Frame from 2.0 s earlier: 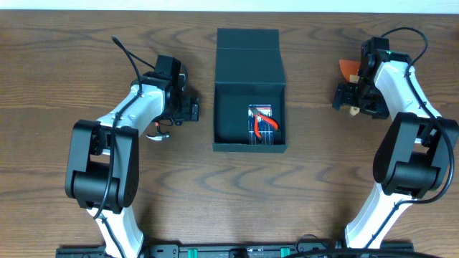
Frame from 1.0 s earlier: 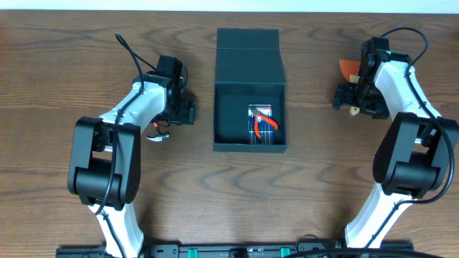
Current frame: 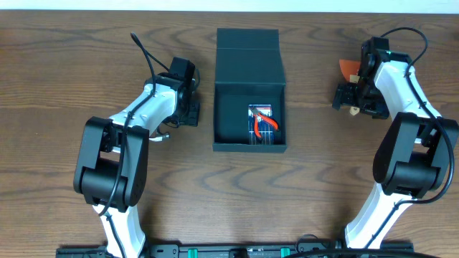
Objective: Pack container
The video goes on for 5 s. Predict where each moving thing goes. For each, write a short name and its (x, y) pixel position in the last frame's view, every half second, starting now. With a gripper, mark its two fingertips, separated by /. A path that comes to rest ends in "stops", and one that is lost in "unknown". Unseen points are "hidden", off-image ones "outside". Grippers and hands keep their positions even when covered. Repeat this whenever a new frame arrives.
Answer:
left gripper: (171, 113)/(196, 115) (173, 113)/(193, 115) (179, 112)/(186, 113) (178, 106)/(185, 107) (183, 103)/(190, 104) (198, 104)/(205, 105) (212, 105)/(219, 107) (224, 109)/(231, 111) (233, 117)/(239, 120) (236, 120)/(245, 125) (229, 115)/(242, 120)

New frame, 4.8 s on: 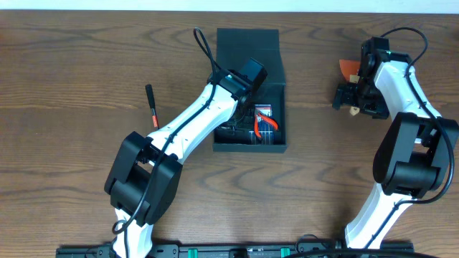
left gripper: (235, 120)/(247, 125) (219, 107)/(234, 112) (202, 93)/(221, 99) (140, 81)/(174, 76) (135, 109)/(174, 105) (138, 120)/(176, 118) (137, 127)/(176, 122) (135, 129)/(178, 123) (134, 130)/(180, 125) stops

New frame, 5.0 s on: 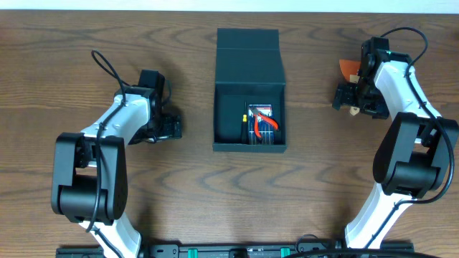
small claw hammer: (155, 115) (155, 115) (155, 115) (155, 115) (155, 115) hidden hidden hidden (228, 88) (243, 108) (245, 111)
left gripper: (133, 133)/(178, 128) (132, 133)/(176, 127) (133, 133)/(176, 127) (143, 132)/(168, 129) (152, 129)/(160, 128) (150, 124)/(158, 124) (166, 122)/(174, 122) (194, 121)/(202, 121) (218, 122)/(226, 124) (229, 133)/(236, 136) (231, 134)/(238, 138)

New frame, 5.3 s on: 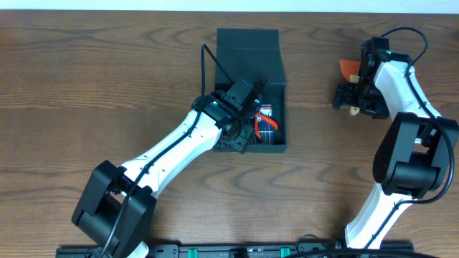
small claw hammer: (245, 110) (245, 106) (245, 105) (245, 107) (246, 110) (247, 114) (248, 117) (249, 118) (249, 119) (248, 123) (247, 124)
dark box with open lid: (250, 91) (250, 91) (250, 91) (249, 93) (249, 94) (248, 96) (247, 97) stops
red-handled pliers: (263, 122) (263, 122) (263, 122) (262, 123) (261, 125) (261, 127) (260, 128) (260, 129) stops
blue precision screwdriver set: (261, 125) (261, 125) (261, 125) (260, 126) (259, 128) (258, 130) (258, 132) stops
left gripper: (231, 133)/(238, 136) (231, 130)/(238, 133) (230, 128)/(237, 132) (230, 129)/(237, 133) (230, 131)/(237, 135) (230, 131)/(237, 136) (231, 132)/(237, 137) (231, 132)/(237, 138) (230, 132)/(236, 138) (228, 133)/(237, 141) (214, 113)/(227, 120)

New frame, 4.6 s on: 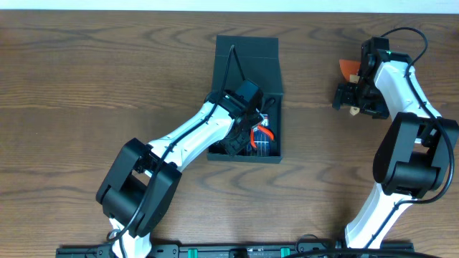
left gripper: (227, 133)/(237, 142) (211, 108)/(225, 114) (195, 82)/(212, 86) (175, 61)/(194, 62) (146, 59)/(166, 55) stops
right gripper: (337, 98)/(382, 108) (337, 98)/(382, 108) (337, 98)/(382, 108) (337, 97)/(382, 106) (338, 90)/(382, 100) (338, 87)/(382, 97) (339, 84)/(382, 93) (339, 90)/(382, 98) (341, 92)/(379, 98) (346, 92)/(367, 96) (352, 87)/(363, 89)

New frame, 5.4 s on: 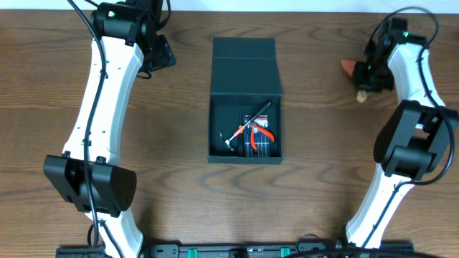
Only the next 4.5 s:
orange scraper with wooden handle: (358, 78) (363, 97) (363, 99) (364, 99) (364, 99) (364, 99) (363, 99) (363, 99) (357, 73) (305, 62)
right gripper: (356, 77)/(367, 78) (361, 52)/(371, 52) (372, 68)/(405, 70) (360, 100)/(398, 97) (356, 108)/(396, 103) (357, 108)/(395, 104) (361, 107)/(383, 104) (363, 105)/(375, 103) (359, 81)/(371, 79) (314, 73)/(324, 68)

